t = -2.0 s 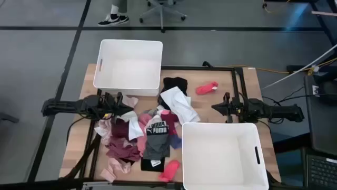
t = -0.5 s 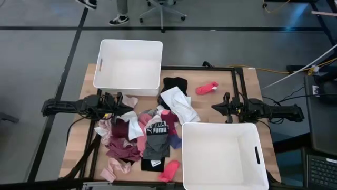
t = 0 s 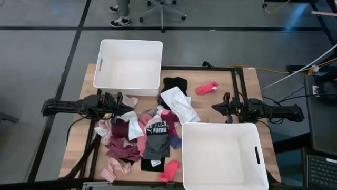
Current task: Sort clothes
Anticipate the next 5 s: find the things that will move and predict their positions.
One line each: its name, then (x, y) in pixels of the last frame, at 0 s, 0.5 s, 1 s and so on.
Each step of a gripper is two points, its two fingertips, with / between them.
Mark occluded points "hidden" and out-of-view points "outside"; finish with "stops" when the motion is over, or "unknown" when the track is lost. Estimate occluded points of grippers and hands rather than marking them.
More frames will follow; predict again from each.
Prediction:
robot's left gripper: (133, 110)/(133, 110) (133, 110)/(133, 110) (133, 108)/(133, 109) (133, 108)/(133, 108) (131, 101)/(131, 102) stops
robot's right gripper: (211, 107)/(211, 107) (212, 106)/(212, 105) (212, 105)/(212, 105) (216, 97)/(216, 97) (217, 88)/(217, 87) (197, 71)/(197, 71) (175, 72)/(175, 72) (172, 95)/(175, 88) (172, 100)/(175, 93) (172, 101)/(174, 95) (174, 93)/(174, 92)

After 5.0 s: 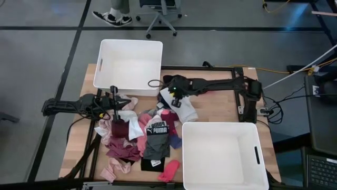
white folded garment: (180, 104) (176, 94) (181, 84) (193, 82) (207, 98) (211, 116) (205, 129) (200, 138) stops
robot's right gripper: (174, 93)/(174, 92) (178, 80)/(178, 79) (186, 68)/(186, 68) (199, 68)/(199, 67) (213, 77)/(213, 77) (223, 104)/(223, 103) (212, 123)/(212, 122) (205, 128)/(205, 128) (204, 131)/(206, 127) (200, 128)/(204, 120) (189, 88)/(195, 81)

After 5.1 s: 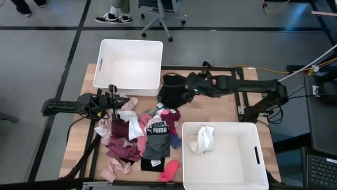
black socks with label: (173, 91) (173, 91) (173, 91) (173, 91) (173, 91) (173, 90) (175, 82) (186, 79) (199, 77) (213, 77) (217, 105)
robot's right gripper: (185, 86)/(191, 79) (171, 93)/(176, 87) (169, 94)/(174, 88) (170, 95)/(175, 90) (172, 93)/(173, 92) (172, 90)/(172, 90) (179, 78)/(179, 78) (189, 69)/(189, 68) (205, 60)/(205, 59) (225, 58)/(225, 57) (236, 88)/(235, 87)

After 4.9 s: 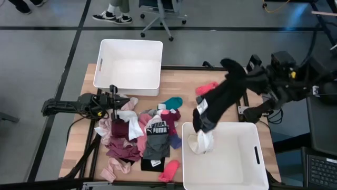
black socks with label: (218, 99) (213, 130) (209, 138) (214, 144) (215, 146) stops
robot's right gripper: (234, 81)/(234, 80) (220, 118)/(220, 118) (210, 130)/(210, 129) (217, 139)/(217, 138) (223, 147)/(229, 142) (199, 129)/(205, 121) (166, 112)/(170, 102) (156, 109)/(159, 101) (157, 117)/(159, 110) (158, 117)/(159, 113) (158, 111)/(158, 110)

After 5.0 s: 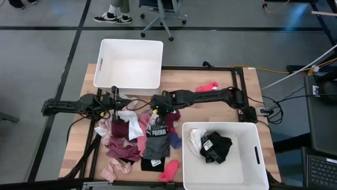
gray Puma underwear: (157, 142) (166, 132) stops
white sock: (132, 123) (132, 123) (132, 123) (132, 123) (132, 123) (132, 123) (132, 123) (132, 123) (132, 122) (132, 120) (151, 117)
pale pink sock: (155, 122) (160, 112) (155, 115) (150, 118) stops
robot's right gripper: (158, 111)/(158, 110) (160, 94)/(160, 93) (157, 87)/(158, 86) (156, 103)/(156, 103) (158, 116)/(160, 111) (141, 124)/(142, 114) (135, 134)/(134, 126) (136, 139)/(136, 133) (137, 131)/(137, 128) (142, 119)/(142, 119) (159, 109)/(159, 109)

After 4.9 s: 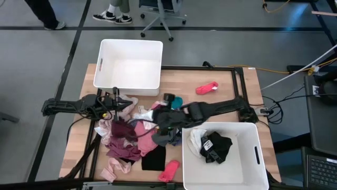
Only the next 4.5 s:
white sock: (146, 116) (173, 118) (200, 116) (199, 133) (202, 141) stops
robot's left gripper: (133, 103)/(133, 103) (133, 103)/(133, 103) (133, 103)/(133, 103) (133, 103)/(133, 103) (133, 103)/(133, 103) (133, 103)/(133, 103) (133, 102)/(133, 103) (132, 99)/(133, 104) (134, 100)/(134, 106) (118, 117)/(119, 121)
robot's right gripper: (155, 111)/(155, 110) (178, 106)/(178, 106) (213, 105)/(213, 105) (216, 128)/(217, 128) (222, 135)/(223, 134) (223, 135)/(227, 131) (220, 141)/(228, 135) (196, 120)/(203, 109) (192, 109)/(198, 99) (192, 110)/(198, 100)

